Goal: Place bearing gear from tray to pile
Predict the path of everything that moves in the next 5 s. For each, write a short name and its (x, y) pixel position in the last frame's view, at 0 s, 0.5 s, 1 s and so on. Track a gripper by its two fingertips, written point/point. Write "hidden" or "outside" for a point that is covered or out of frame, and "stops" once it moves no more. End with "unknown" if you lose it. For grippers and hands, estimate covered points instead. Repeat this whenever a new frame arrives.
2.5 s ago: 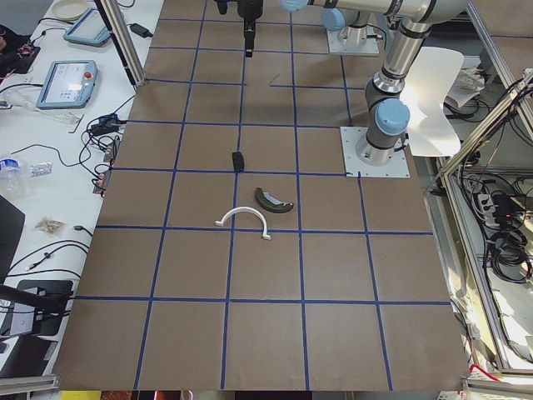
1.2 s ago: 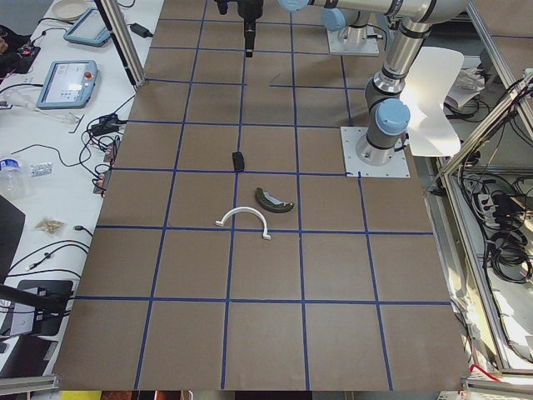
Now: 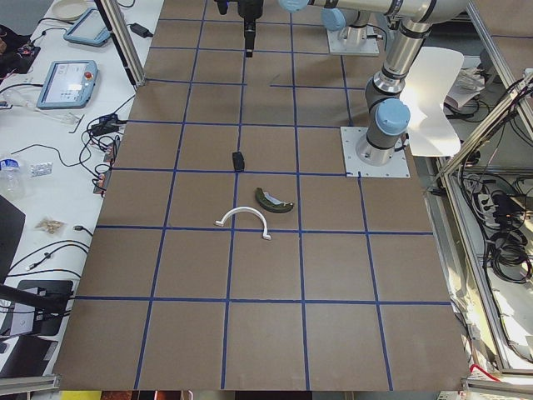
small black bearing gear: hidden hidden hidden hidden hidden (251, 72) (257, 83) (263, 93) (266, 97) stops
robot's left gripper: (249, 57)/(249, 40) (249, 57)/(249, 40) (249, 57)/(249, 40) (249, 57)/(249, 40) (249, 57)/(249, 40) (249, 58)/(249, 41) (247, 59)/(247, 43) (247, 67)/(247, 51) (256, 89)/(255, 74) (268, 110)/(267, 95) (271, 108)/(270, 94)
robot's right gripper: outside outside outside (237, 9)/(238, 6) (239, 50)/(240, 47) (257, 82)/(258, 79) (266, 96)/(267, 93) (256, 89)/(259, 80) (239, 54)/(240, 45) (241, 22)/(241, 14) outside

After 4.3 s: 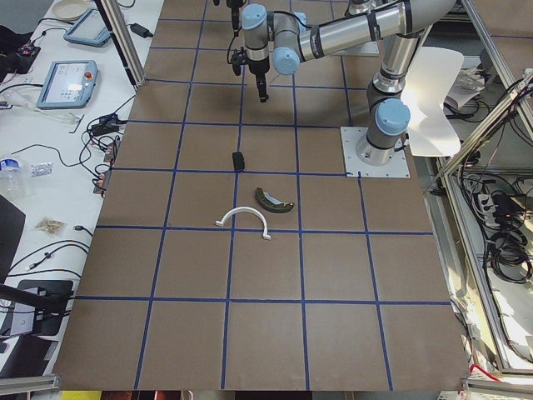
small black bearing gear: (266, 97) (266, 97) (266, 97) (266, 97) (266, 97) (263, 100) (255, 108) (255, 129) (259, 157) (263, 167) (266, 172)
robot's left gripper: (264, 104)/(262, 88) (271, 110)/(270, 95) (269, 107)/(268, 93) (268, 108)/(268, 95) (266, 106)/(266, 98) (264, 104)/(264, 100) (253, 107)/(253, 103) (256, 130)/(257, 126) (261, 164)/(262, 159) (264, 171)/(265, 167) (263, 176)/(265, 168)
robot's right gripper: (239, 36)/(240, 27) (244, 6)/outside outside outside outside outside outside outside outside stops

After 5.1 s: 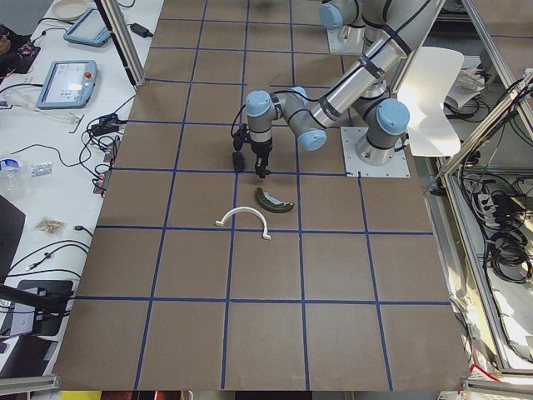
small black bearing gear: hidden hidden hidden hidden hidden hidden (257, 72) (262, 91) (263, 96) stops
robot's left gripper: (262, 177)/(265, 167) (254, 158)/(259, 142) (248, 106)/(248, 90) (257, 61)/(259, 46) (257, 52)/(258, 36) (258, 52)/(259, 35) (258, 52)/(259, 35) (258, 53)/(259, 36) (260, 68)/(261, 52) (260, 99)/(260, 83) (266, 109)/(265, 95)
robot's right gripper: outside outside outside outside (253, 11)/(253, 9) (258, 41)/(260, 38) (259, 73)/(260, 71) (263, 96)/(265, 94) (260, 95)/(264, 91) (251, 59)/(256, 50) (255, 22)/(258, 13)

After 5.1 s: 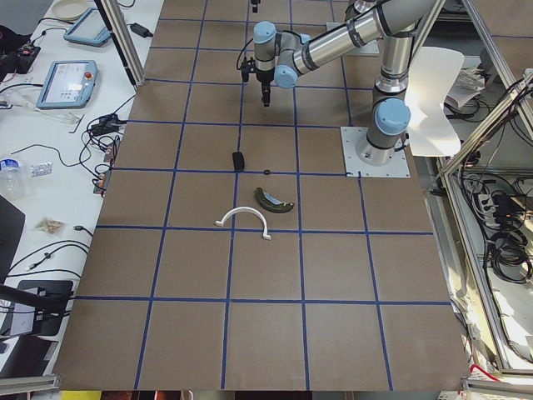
small black bearing gear: (263, 97) (263, 97) (263, 97) (263, 97) (260, 102) (254, 113) (260, 137) (265, 161) (269, 179) stops
robot's left gripper: (267, 107)/(266, 93) (266, 105)/(265, 91) (264, 108)/(264, 94) (264, 105)/(264, 98) (258, 102)/(258, 98) (255, 116)/(255, 111) (259, 157)/(261, 151) (265, 177)/(267, 171) (266, 180)/(269, 171) (255, 165)/(261, 147) (256, 120)/(258, 103)
robot's right gripper: (257, 16)/(260, 7) outside outside stops

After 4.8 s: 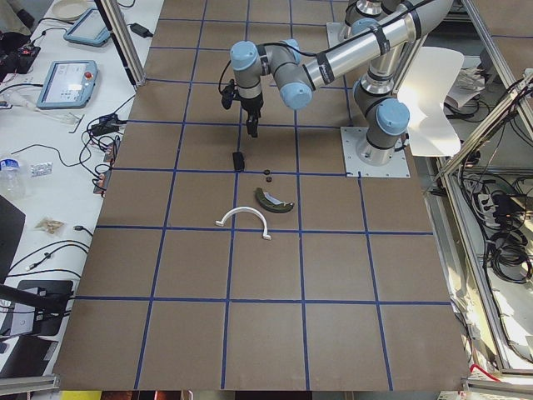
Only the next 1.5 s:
robot's left gripper: (255, 138)/(258, 120) (259, 87)/(260, 71) (262, 60)/(264, 43) (259, 53)/(262, 37)

